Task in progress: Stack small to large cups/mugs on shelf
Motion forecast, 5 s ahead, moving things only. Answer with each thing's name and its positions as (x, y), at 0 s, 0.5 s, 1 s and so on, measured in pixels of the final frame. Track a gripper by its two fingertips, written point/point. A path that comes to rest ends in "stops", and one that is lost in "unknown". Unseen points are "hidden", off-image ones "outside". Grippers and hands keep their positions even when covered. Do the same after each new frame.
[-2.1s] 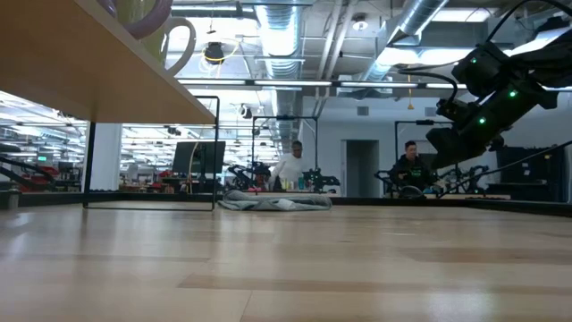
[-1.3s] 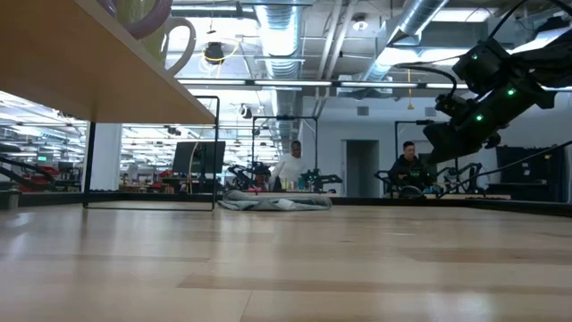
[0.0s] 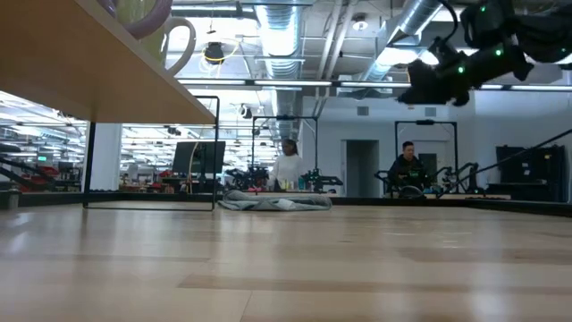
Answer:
right gripper: (397, 98)/(399, 100) (421, 81)/(424, 83) (441, 66)/(446, 70) (450, 67)/(456, 71) (459, 67)/(465, 71) (461, 71)/(468, 76) (452, 86)/(458, 91) (448, 102)/(454, 106) (447, 111)/(453, 116) (443, 126)/(449, 130) (438, 137)/(443, 140)

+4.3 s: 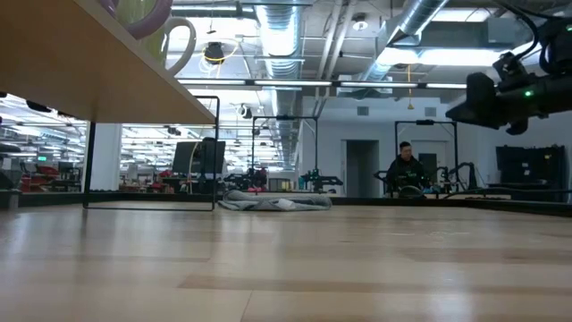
right gripper: (445, 114)/(450, 117) (441, 145)/(446, 148) (435, 125)/(440, 128) (433, 88)/(439, 92) (442, 66)/(447, 70) (446, 80)/(451, 84) (442, 108)/(447, 110) stops

